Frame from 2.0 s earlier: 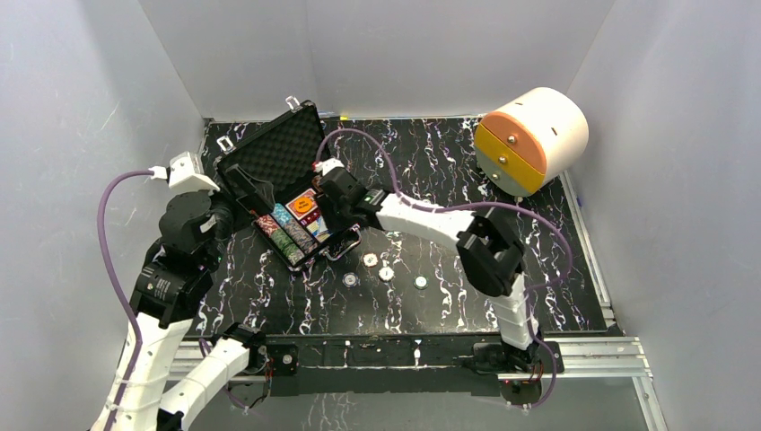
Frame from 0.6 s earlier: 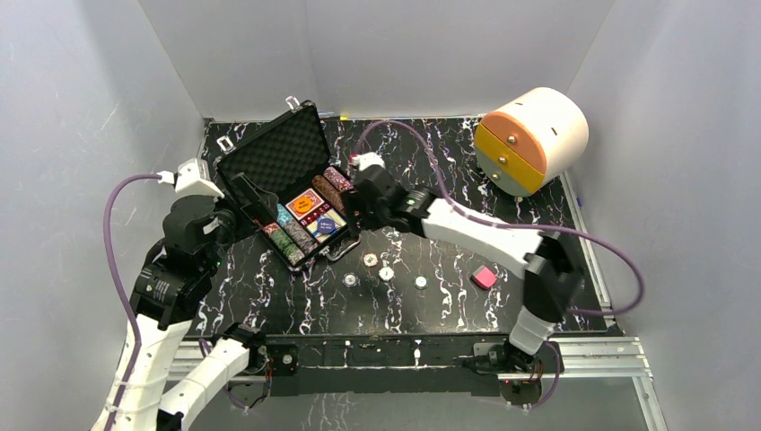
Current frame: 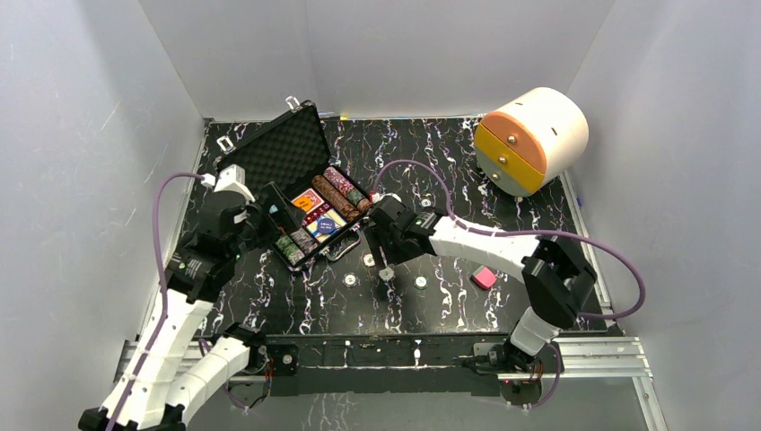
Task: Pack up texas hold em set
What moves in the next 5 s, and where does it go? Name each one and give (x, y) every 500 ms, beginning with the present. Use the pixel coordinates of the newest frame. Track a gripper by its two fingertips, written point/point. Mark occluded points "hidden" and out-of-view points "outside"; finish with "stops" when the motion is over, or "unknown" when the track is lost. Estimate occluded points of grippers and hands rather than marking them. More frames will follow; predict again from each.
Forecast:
white poker chip: (386, 274) hidden hidden hidden hidden hidden (357, 227) (356, 225) hidden hidden hidden
robot's left gripper: (276, 224)/(305, 212) (291, 227)/(317, 214) (291, 229)/(318, 215) (309, 246)/(329, 235) (344, 250)/(362, 249) (358, 241)/(367, 241) (361, 239)/(368, 239) (361, 235)/(361, 235) (339, 236)/(339, 236) (310, 257)/(310, 257) (300, 259)/(300, 259)
robot's right gripper: (378, 266)/(403, 257) (383, 279)/(403, 271) (378, 277)/(396, 268) (380, 268)/(394, 264) (365, 241)/(377, 248) (365, 230)/(372, 242) (363, 229)/(369, 241) (359, 225)/(370, 246) (384, 212)/(406, 228) (394, 231)/(417, 246) (394, 233)/(417, 248)

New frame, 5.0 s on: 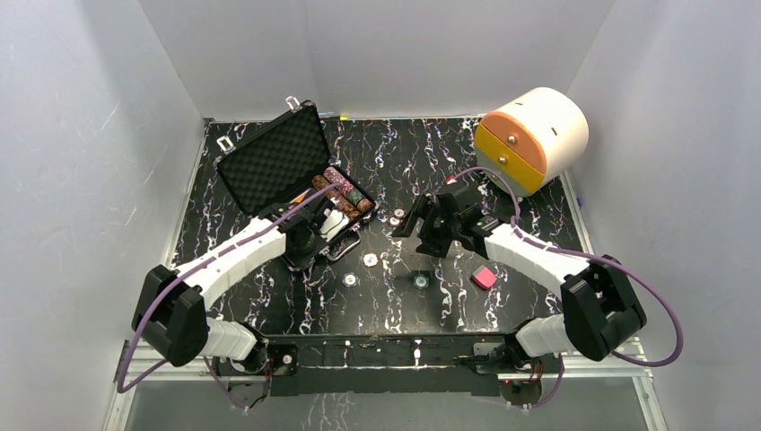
robot's left gripper: (300, 259)/(300, 259) (300, 260)/(300, 260) (297, 258)/(297, 258) (296, 253)/(302, 259) (295, 209)/(325, 222) (296, 212)/(331, 210) stops
robot's right gripper: (394, 233)/(417, 248) (393, 234)/(416, 248) (393, 233)/(416, 248) (393, 234)/(416, 249) (403, 232)/(431, 239) (406, 235)/(434, 236) (393, 206)/(411, 208) (389, 203)/(406, 204) (390, 212)/(399, 213) (386, 215)/(404, 214) (381, 215)/(403, 214)

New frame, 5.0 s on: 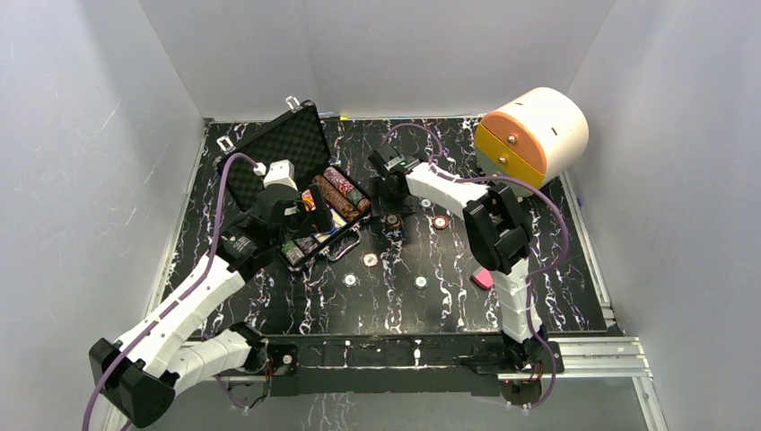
robot's left gripper: (297, 217)/(331, 212) (296, 217)/(330, 212) (296, 217)/(330, 213) (296, 218)/(330, 214) (296, 220)/(330, 215) (296, 222)/(330, 218) (318, 234)/(349, 233) (358, 231)/(379, 234) (380, 226)/(388, 227) (381, 217)/(381, 217) (375, 219)/(375, 219)
robot's right gripper: (379, 218)/(403, 216) (381, 213)/(403, 212) (386, 214)/(400, 213) (384, 220)/(402, 218) (389, 224)/(405, 221) (389, 220)/(402, 218) (391, 216)/(404, 217) (385, 219)/(395, 226) (380, 215)/(387, 225) (378, 212)/(385, 224) (411, 194)/(437, 207)

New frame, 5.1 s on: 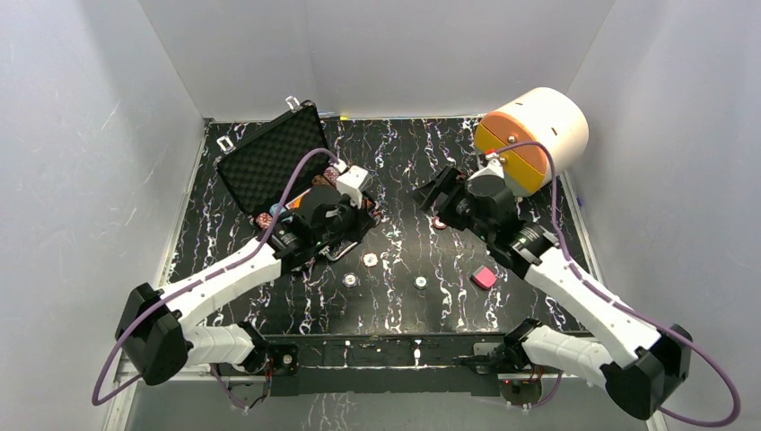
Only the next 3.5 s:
robot's left gripper: (375, 219)/(375, 219) (363, 217)/(363, 217) (357, 210)/(357, 210) (351, 208)/(354, 211) (349, 205)/(355, 209) (357, 203)/(357, 203) (358, 211)/(358, 211) (357, 203)/(362, 205)
robot's right gripper: (410, 194)/(435, 207) (412, 228)/(438, 235) (408, 237)/(434, 243) (407, 238)/(432, 244) (405, 232)/(431, 239) (405, 232)/(432, 238) (406, 233)/(433, 240) (410, 228)/(439, 235)

